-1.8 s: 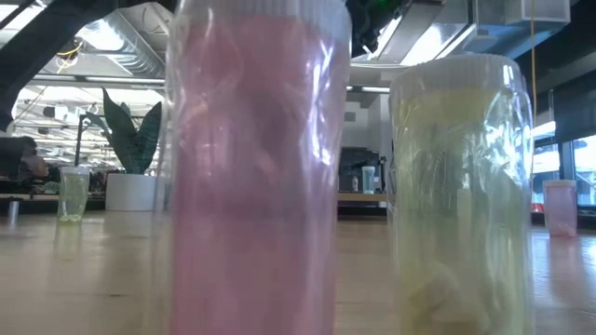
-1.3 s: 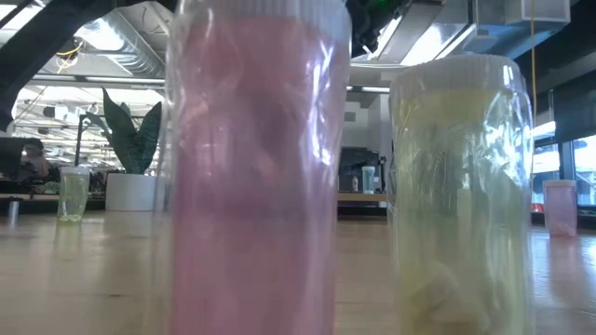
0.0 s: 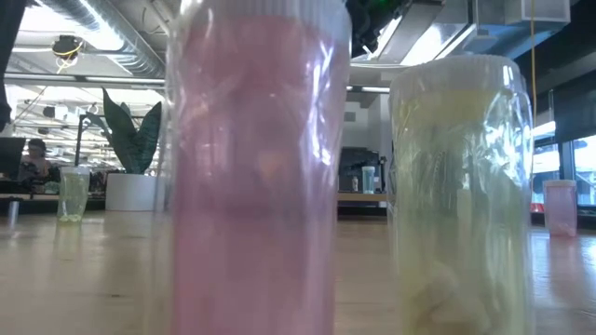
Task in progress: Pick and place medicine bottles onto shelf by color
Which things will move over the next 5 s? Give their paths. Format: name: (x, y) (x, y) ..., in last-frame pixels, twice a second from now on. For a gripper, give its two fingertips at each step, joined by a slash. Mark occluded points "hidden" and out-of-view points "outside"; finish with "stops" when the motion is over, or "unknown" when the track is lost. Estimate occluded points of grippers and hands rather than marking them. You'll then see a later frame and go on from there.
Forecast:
left gripper: (222, 91)/(238, 91) (186, 86)/(201, 87) (121, 113)/(133, 116) (93, 124)/(104, 128) (93, 125)/(104, 128) (96, 125)/(105, 128) (98, 126)/(106, 130) (96, 135)/(103, 136) (93, 144)/(100, 142) (90, 147)/(97, 144) (87, 149)/(92, 147)
right gripper: (326, 79)/(341, 79) (326, 79)/(341, 79) (326, 79)/(341, 79) (326, 79)/(341, 79) (325, 77)/(340, 77) (321, 68)/(336, 68) (317, 58)/(332, 58) stops

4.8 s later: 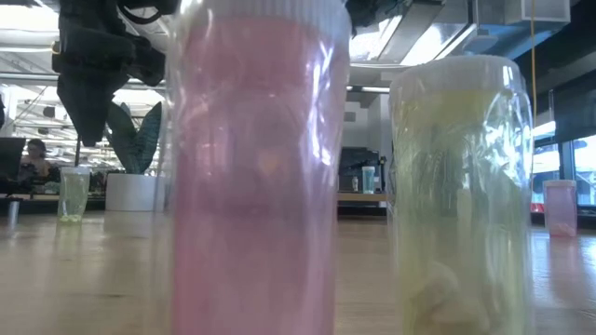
yellow-green medicine bottle: (74, 195) (74, 195) (74, 195) (74, 195) (74, 195) (74, 195) (75, 195) (80, 191) (110, 159) (134, 104) hidden
left gripper: (88, 146)/(95, 143) (86, 153)/(88, 152) (83, 160)/(81, 160) (81, 169)/(77, 170) (80, 182)/(75, 180) (79, 192)/(75, 188) (80, 192)/(75, 190) (84, 189)/(79, 187) (114, 153)/(107, 152) (151, 91)/(142, 93) (207, 65)/(196, 69)

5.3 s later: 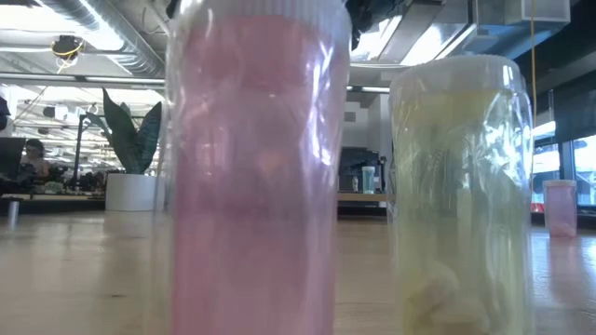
left gripper: (225, 65)/(212, 69) (238, 79)/(223, 82) (248, 102)/(234, 104) (256, 125)/(241, 126) (261, 142)/(246, 143) (262, 153)/(248, 154) (263, 159)/(249, 160) (263, 162)/(249, 163) (263, 165)/(249, 166) (263, 168)/(249, 169) (263, 171)/(249, 172)
right gripper: (319, 64)/(334, 64) (320, 65)/(335, 65) (320, 66)/(335, 66) (320, 66)/(335, 66) (321, 67)/(336, 67) (324, 72)/(338, 72) (326, 78)/(341, 78) stops

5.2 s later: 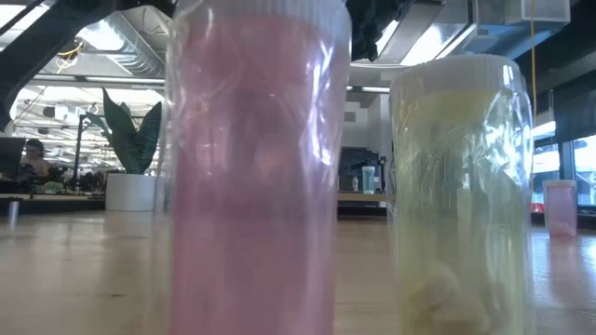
left gripper: (263, 172)/(249, 173) (264, 172)/(248, 173) (267, 172)/(245, 173) (268, 168)/(243, 169) (267, 158)/(242, 159) (263, 138)/(237, 139) (257, 112)/(231, 114) (247, 88)/(221, 91) (233, 67)/(207, 71) (214, 51)/(188, 55) (212, 49)/(186, 53)
right gripper: (327, 79)/(342, 79) (327, 79)/(342, 79) (327, 79)/(342, 79) (327, 79)/(342, 79) (327, 79)/(342, 79) (327, 79)/(342, 79) (327, 79)/(342, 79) (327, 79)/(342, 79) (327, 79)/(342, 79) (331, 84)/(346, 84) (406, 62)/(416, 69)

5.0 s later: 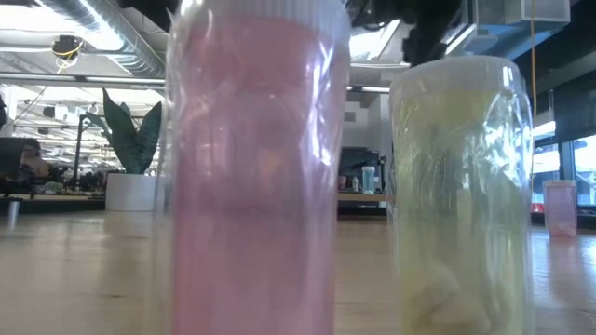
left gripper: (212, 49)/(186, 53) (213, 48)/(187, 51) (216, 46)/(190, 49) (223, 42)/(197, 46) stops
right gripper: (406, 62)/(416, 69) (463, 58)/(479, 51) (514, 63)/(536, 49) (539, 110)/(571, 106) (535, 141)/(568, 140) (539, 152)/(571, 151) (543, 162)/(573, 162) (547, 170)/(575, 170) stops

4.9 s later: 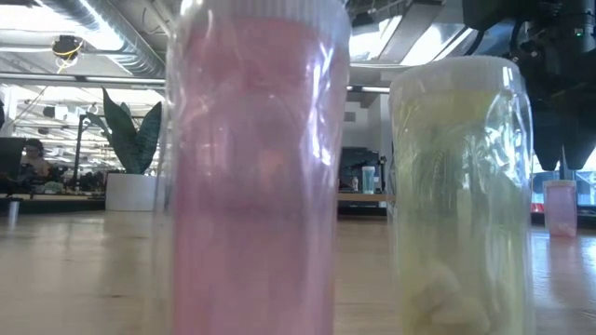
right gripper: (548, 170)/(575, 170) (547, 170)/(574, 170) (546, 172)/(575, 174) (544, 178)/(576, 183) (542, 194)/(574, 201) (545, 206)/(569, 212) (546, 206)/(569, 212) (547, 206)/(570, 212) (548, 206)/(563, 211) (494, 145)/(510, 149) (415, 111)/(432, 109)

